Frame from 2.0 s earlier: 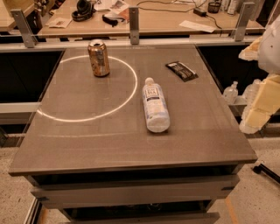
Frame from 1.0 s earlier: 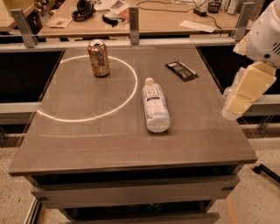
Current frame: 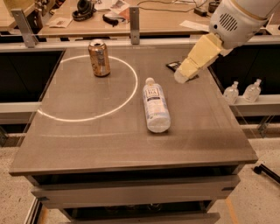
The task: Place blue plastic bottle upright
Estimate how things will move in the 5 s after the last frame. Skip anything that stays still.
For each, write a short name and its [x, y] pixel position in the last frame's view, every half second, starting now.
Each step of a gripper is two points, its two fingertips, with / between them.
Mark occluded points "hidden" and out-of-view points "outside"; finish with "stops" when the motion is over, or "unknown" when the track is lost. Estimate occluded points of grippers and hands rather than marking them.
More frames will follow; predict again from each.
robot gripper with yellow fingers: [178, 79]/[221, 54] [160, 75]/[210, 56] [150, 76]/[202, 57] [139, 76]/[195, 62] [122, 81]/[181, 70] [113, 87]/[172, 77] [113, 92]/[171, 82] [119, 92]/[178, 83] [127, 96]/[177, 88] [135, 102]/[173, 95] [143, 108]/[168, 101]

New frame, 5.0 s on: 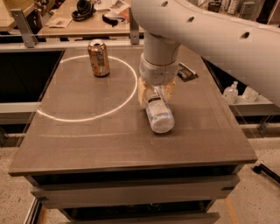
clear plastic bottle with blue-white label: [157, 107] [157, 102] [149, 79] [141, 61] [140, 64] [139, 67] [141, 71] [143, 74] [144, 77] [145, 79] [144, 81]
robot gripper with yellow fingers: [143, 108]/[168, 101] [143, 102]/[168, 96] [136, 77]/[154, 73] [130, 60]/[140, 57] [129, 64]/[139, 59] [128, 68]/[137, 61] [132, 73]/[139, 65] [135, 78]/[140, 68] [137, 83]/[142, 71] [138, 87]/[143, 74] [136, 89]/[142, 76]

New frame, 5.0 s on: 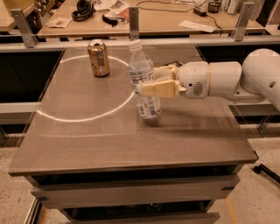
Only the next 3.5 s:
clear plastic bottle with blue-white label: [144, 81] [147, 83] [149, 84] [149, 89] [148, 93] [147, 94] stops
robot gripper with yellow fingers: [136, 89]/[142, 76] [140, 93]/[146, 78] [143, 96]/[150, 80] [144, 101]/[150, 84] [144, 105]/[149, 87] [143, 107]/[148, 89] stops

